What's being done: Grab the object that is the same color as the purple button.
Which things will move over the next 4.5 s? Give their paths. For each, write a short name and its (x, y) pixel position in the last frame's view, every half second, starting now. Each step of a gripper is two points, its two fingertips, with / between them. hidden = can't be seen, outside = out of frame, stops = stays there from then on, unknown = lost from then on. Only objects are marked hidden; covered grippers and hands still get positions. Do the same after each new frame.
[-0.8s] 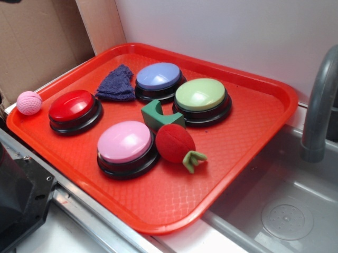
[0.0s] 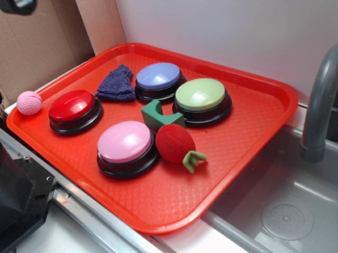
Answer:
dark purple knitted cloth: (117, 86) (117, 86) (117, 86) (117, 86) (117, 86) (118, 86) (119, 86) (116, 82) (99, 60) (82, 38)
robot's right gripper: outside/(30, 13) (28, 35)/(69, 29) (61, 59)/(98, 47) (80, 72)/(113, 59) (99, 85)/(130, 72) (109, 89)/(140, 76) (115, 87)/(137, 78) (117, 85)/(133, 80) (107, 77)/(122, 74) (92, 41)/(107, 42)

